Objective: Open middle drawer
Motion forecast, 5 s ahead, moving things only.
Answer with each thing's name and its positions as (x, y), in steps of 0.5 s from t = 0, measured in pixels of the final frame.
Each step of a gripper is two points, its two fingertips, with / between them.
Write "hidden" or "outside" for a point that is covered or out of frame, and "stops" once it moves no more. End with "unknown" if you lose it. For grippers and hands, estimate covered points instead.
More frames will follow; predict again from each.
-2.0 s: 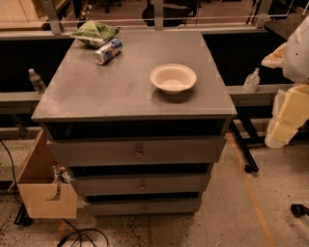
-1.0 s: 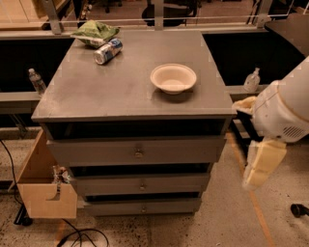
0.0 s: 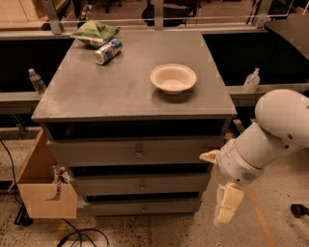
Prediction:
robot gripper: (200, 157)/(220, 224) (191, 172)/(207, 236) (179, 185)/(191, 245) (179, 183)/(190, 243) (179, 177)/(184, 234) (178, 171)/(179, 225) (174, 169)/(173, 220) (172, 166)/(170, 214) (168, 164)/(166, 210) (167, 164)/(165, 210) (166, 165)/(163, 210)

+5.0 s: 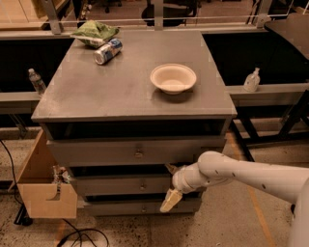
gray wooden drawer with knob: (141, 183) (141, 183) (141, 183) (140, 186) (140, 188) (140, 190) (140, 192) (140, 195) (140, 199) (139, 201) (139, 203)
robot gripper: (166, 165)/(163, 210) (165, 168)/(162, 207) (163, 170)/(160, 199) (163, 175)/(162, 190) (163, 180)/(163, 189) (163, 185)/(163, 194) (164, 190)/(164, 198) (165, 196)/(165, 205) (166, 204)/(167, 213) (167, 209)/(168, 218) (167, 212)/(168, 222)

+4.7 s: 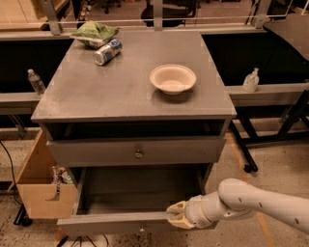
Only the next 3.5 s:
gray wooden drawer with knob: (139, 202) (139, 203) (139, 205) (139, 206) stops
robot gripper: (167, 210)/(168, 220) (167, 213)/(168, 223) (168, 216)/(168, 226) (168, 219)/(169, 229) (168, 221)/(169, 232) (171, 218)/(172, 236) (177, 206)/(180, 245) (175, 203)/(179, 245)

